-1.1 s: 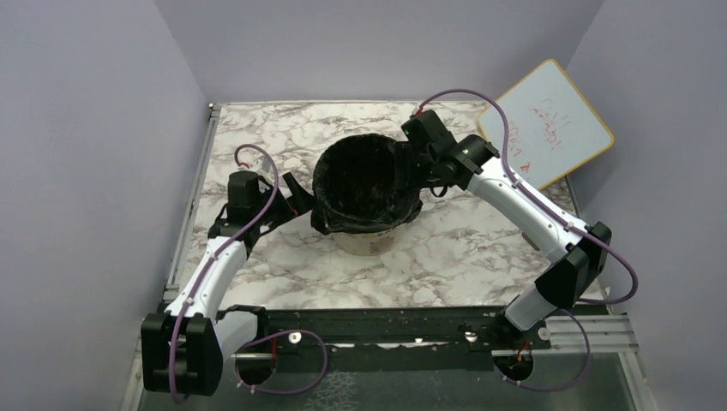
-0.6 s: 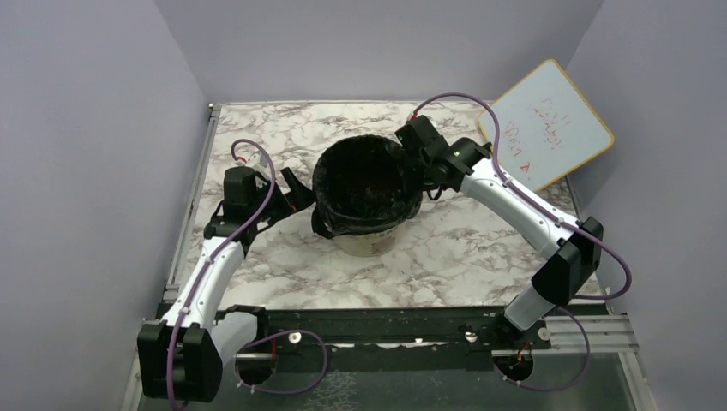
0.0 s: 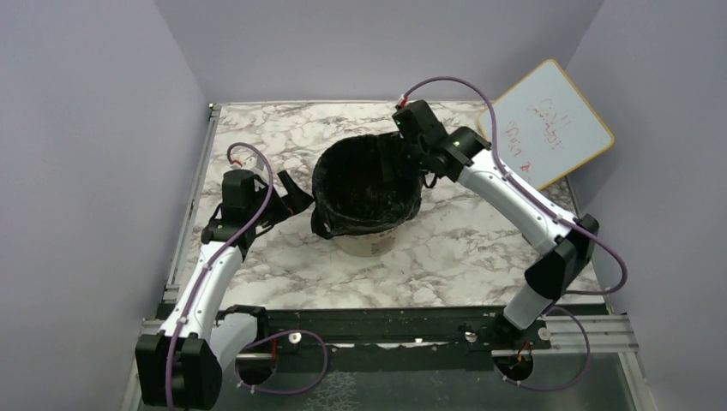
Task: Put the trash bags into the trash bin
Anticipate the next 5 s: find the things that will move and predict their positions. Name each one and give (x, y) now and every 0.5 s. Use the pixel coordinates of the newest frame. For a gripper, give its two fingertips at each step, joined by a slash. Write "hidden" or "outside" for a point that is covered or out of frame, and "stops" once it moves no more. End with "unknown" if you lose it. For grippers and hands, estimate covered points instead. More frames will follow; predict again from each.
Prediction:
robot's right gripper: (386, 173)/(419, 166) (401, 170)/(412, 166) (393, 171)/(421, 163) (397, 158)/(425, 154) (358, 207)/(376, 194) (367, 237)/(374, 212) (373, 221)/(373, 218) (380, 225)/(379, 223) (386, 232)/(382, 220) (389, 197)/(396, 166) (472, 114)/(505, 124)

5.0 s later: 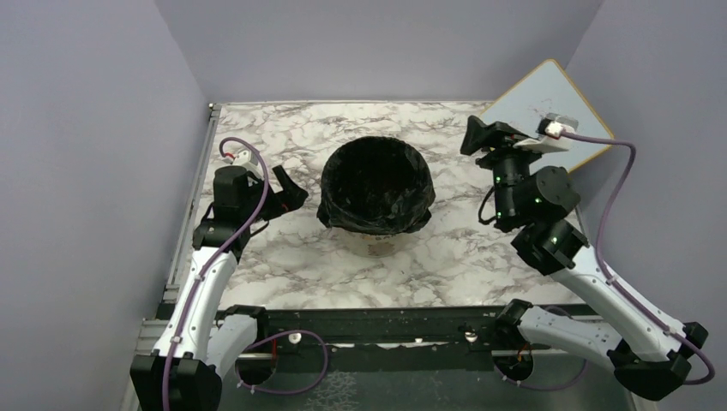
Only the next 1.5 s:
robot's left gripper: (279, 202)/(306, 192) (279, 201)/(306, 192) (259, 194)/(290, 182) (229, 163)/(265, 150)
robot's right gripper: (471, 115)/(505, 124) (459, 113)/(491, 129) (493, 96)/(525, 119) (461, 151)/(496, 159)

